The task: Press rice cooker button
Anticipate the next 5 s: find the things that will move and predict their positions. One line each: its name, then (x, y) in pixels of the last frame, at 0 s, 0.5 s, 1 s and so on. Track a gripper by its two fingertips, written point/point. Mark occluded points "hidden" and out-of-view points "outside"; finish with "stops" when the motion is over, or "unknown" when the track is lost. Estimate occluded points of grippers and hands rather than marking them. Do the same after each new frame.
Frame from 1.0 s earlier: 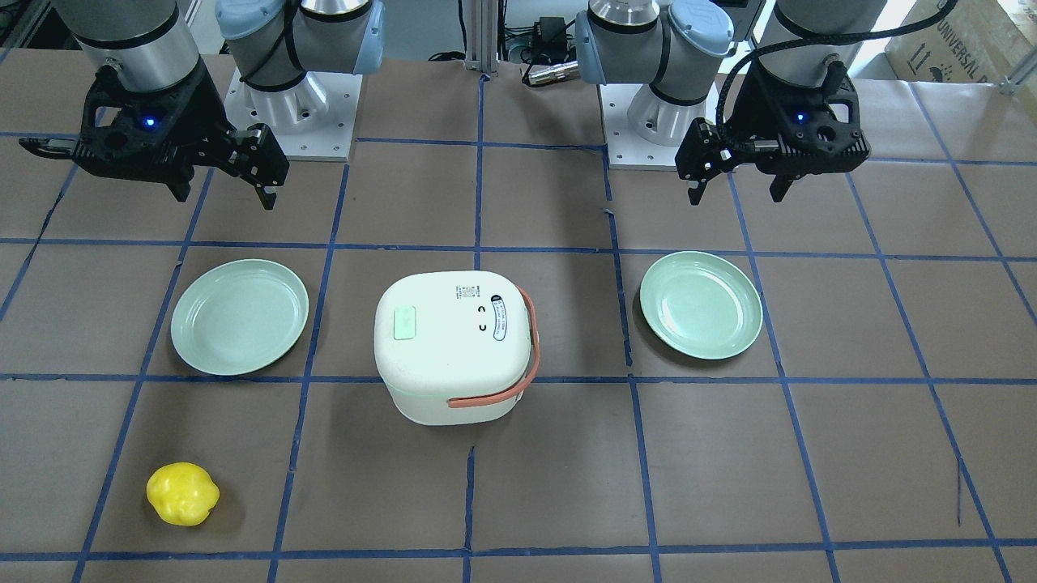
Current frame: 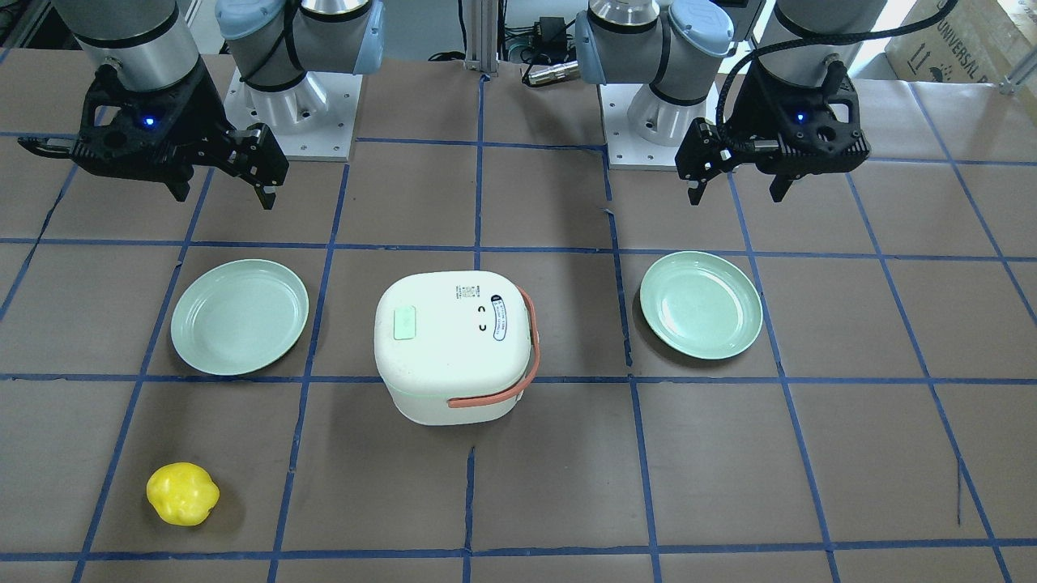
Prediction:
robot's right gripper: (267, 205)/(188, 196) (272, 206)/(193, 198) (274, 210)/(196, 204) (285, 225)/(250, 226) (298, 249)/(298, 249) (356, 270)/(356, 270) (375, 288)/(375, 288) (373, 298)/(373, 298) (375, 314)/(374, 314) (387, 321)/(387, 321) (408, 319)/(407, 319)

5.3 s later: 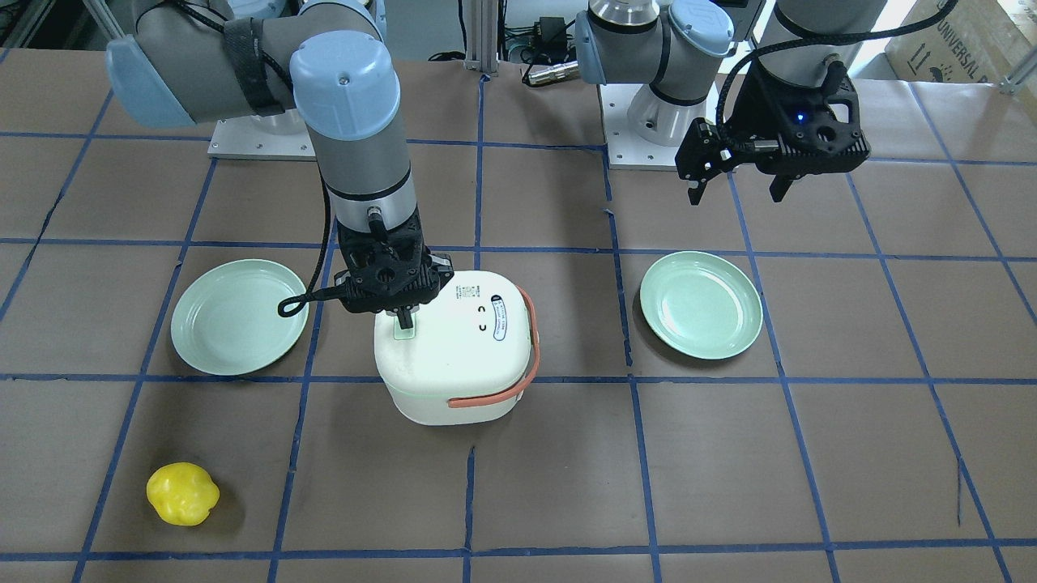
robot's right gripper: (403, 324)/(403, 324) (393, 331)/(393, 331) (393, 331)/(392, 331) (396, 330)/(396, 330) (397, 332)/(396, 332) (389, 311)/(388, 311) (363, 288)/(331, 291) (316, 257)/(227, 259) (274, 249)/(185, 248) (243, 256)/(154, 251) (251, 249)/(165, 245)

